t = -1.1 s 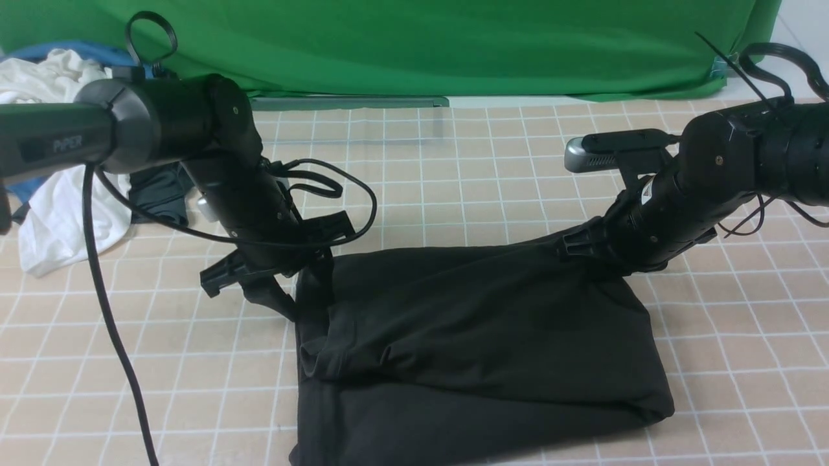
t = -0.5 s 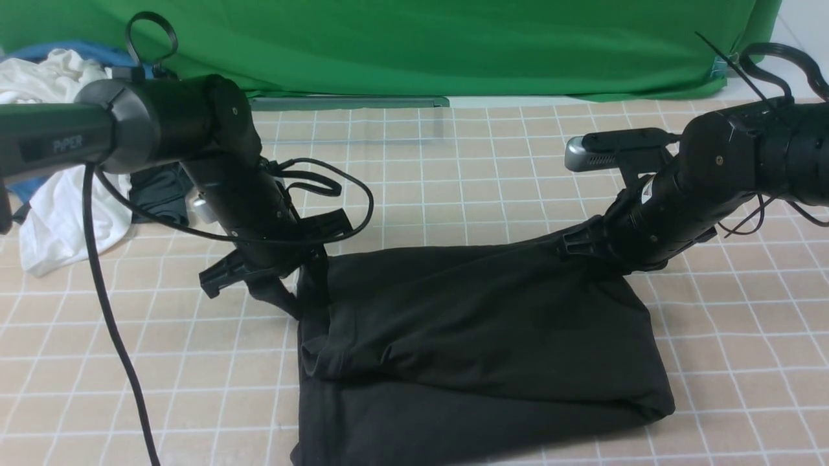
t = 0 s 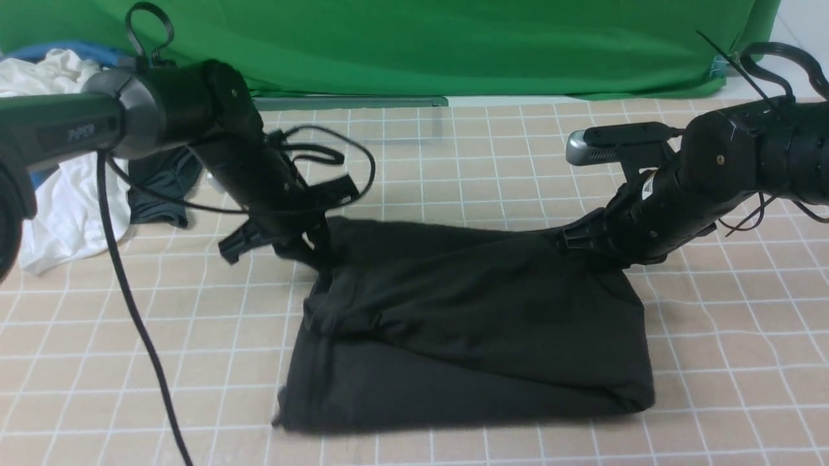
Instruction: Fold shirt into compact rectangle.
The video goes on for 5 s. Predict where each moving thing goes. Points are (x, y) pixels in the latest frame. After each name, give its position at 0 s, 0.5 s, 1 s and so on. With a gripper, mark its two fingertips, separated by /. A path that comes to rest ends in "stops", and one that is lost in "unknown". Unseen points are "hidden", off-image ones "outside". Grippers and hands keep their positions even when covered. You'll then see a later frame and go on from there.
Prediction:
black shirt: (466, 329) (453, 298) (453, 298) (453, 298) (453, 298) (453, 295) stops
robot's left gripper: (326, 265)/(328, 265) (318, 217)/(329, 212) (287, 114)/(324, 100) (279, 86)/(280, 85) (267, 251)/(269, 251) (275, 247)/(277, 246) (293, 231)/(294, 231) (287, 234)/(289, 234) (289, 229)/(290, 229) (288, 230)/(290, 229) (277, 229)/(279, 229)
robot's right gripper: (589, 264)/(600, 263) (573, 237)/(602, 235) (614, 139)/(618, 138) outside (699, 361)/(701, 361) (601, 405)/(604, 404) (630, 325)/(633, 324) (828, 277)/outside (817, 273)/(824, 269) outside outside

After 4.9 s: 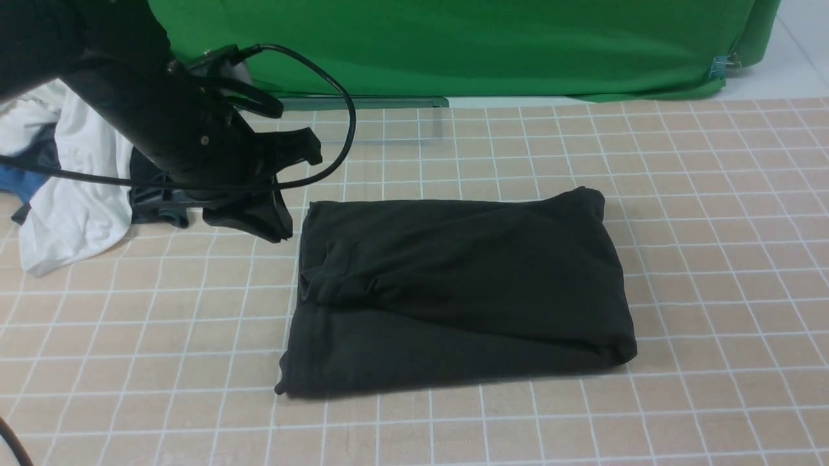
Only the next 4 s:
robot's left gripper: (282, 228)/(284, 228) (238, 208)/(240, 207) (161, 183)/(164, 183) (142, 342)/(144, 342) (129, 398)/(131, 398) (100, 382)/(103, 382) (95, 410)/(97, 410) stops

